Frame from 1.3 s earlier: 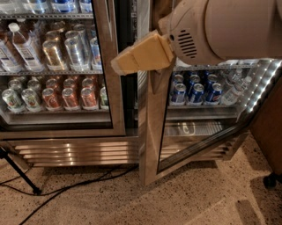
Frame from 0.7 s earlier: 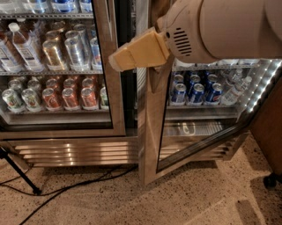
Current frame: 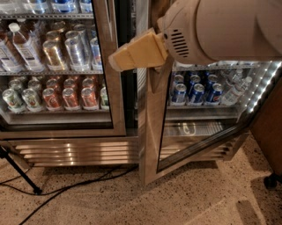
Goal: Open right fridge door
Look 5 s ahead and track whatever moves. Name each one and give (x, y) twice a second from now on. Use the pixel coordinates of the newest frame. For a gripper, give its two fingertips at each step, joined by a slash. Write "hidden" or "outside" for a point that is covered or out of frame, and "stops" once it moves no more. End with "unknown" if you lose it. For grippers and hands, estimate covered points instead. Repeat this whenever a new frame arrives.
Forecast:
robot gripper: (112, 64)/(115, 59) (112, 64)/(115, 59) (112, 63)/(115, 58) (118, 58)/(121, 53) (137, 42)/(140, 38) (139, 41)/(142, 37) (140, 40)/(143, 36) (139, 38)/(142, 34) stops

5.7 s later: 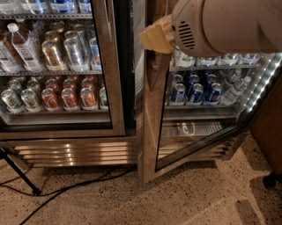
steel-framed glass fridge door: (202, 83) (204, 85) (204, 85) stops
robot gripper: (141, 38)/(144, 34) (129, 52)/(132, 47) (125, 56)/(128, 51) (125, 56)/(128, 51) (124, 55)/(127, 51) (130, 54)/(132, 49) (148, 49)/(150, 43) (166, 43)/(168, 38) (172, 41)/(173, 35) stops

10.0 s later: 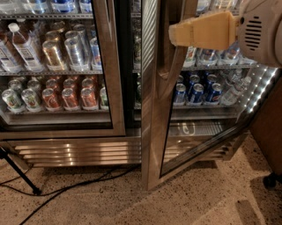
steel-framed glass fridge door: (206, 87) (206, 87) (206, 87) (206, 87) (206, 87) (205, 86) (202, 83) (200, 80) (201, 81) (203, 84) (205, 86)
robot gripper: (172, 36)/(174, 31) (172, 36)/(174, 31) (172, 36)/(174, 31) (172, 36)/(174, 31) (172, 36)/(174, 31) (168, 35)/(170, 29) (158, 30)/(160, 24) (148, 25)/(150, 19) (160, 20)/(162, 14) (182, 15)/(184, 9) (201, 12)/(203, 6)

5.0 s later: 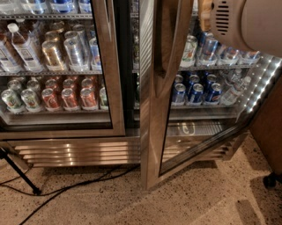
steel-framed glass fridge door: (205, 86) (206, 86) (206, 86) (206, 87) (207, 87) (211, 89) (222, 96) (237, 115) (253, 156) (247, 144) (249, 149)
robot gripper: (201, 12)/(203, 6) (203, 12)/(205, 5) (206, 10)/(207, 4) (208, 9)/(210, 3) (259, 1)/(262, 0) outside outside outside outside outside outside

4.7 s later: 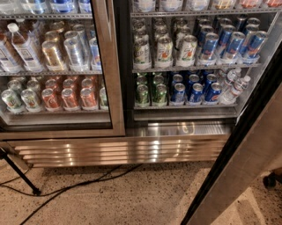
steel-framed glass fridge door: (246, 142) (251, 152) (255, 157) (257, 158) (252, 148) (248, 138) (250, 138) (253, 138) (256, 136) (260, 131) (263, 124)

